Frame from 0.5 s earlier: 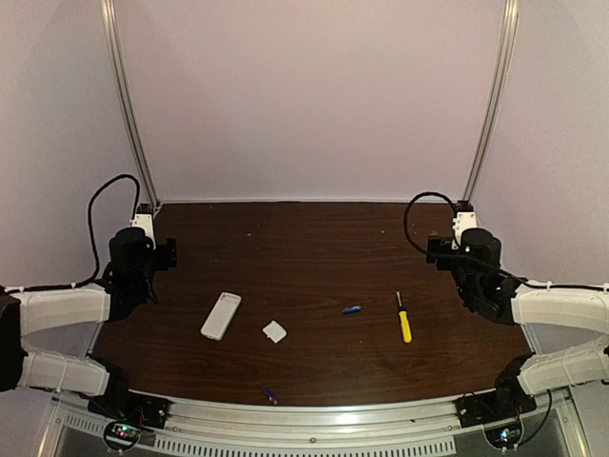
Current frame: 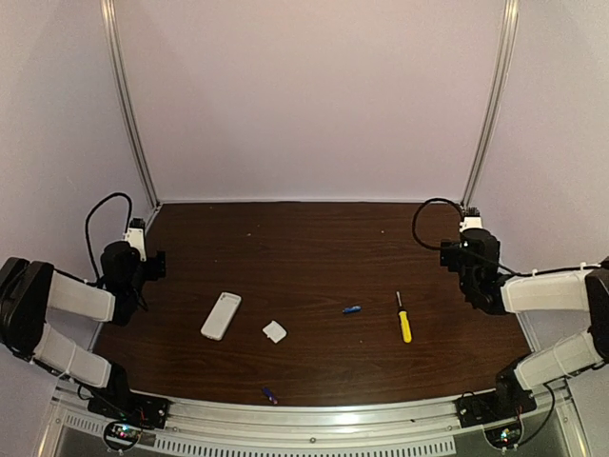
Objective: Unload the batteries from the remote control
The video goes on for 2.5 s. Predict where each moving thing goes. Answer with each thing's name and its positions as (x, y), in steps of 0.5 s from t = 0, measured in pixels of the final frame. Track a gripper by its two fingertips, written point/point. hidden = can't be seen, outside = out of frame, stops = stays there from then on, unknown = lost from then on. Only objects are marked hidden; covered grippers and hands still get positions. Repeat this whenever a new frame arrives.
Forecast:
robot's left gripper: (129, 247)/(160, 249) (132, 246)/(161, 247) (139, 242)/(169, 246) stops

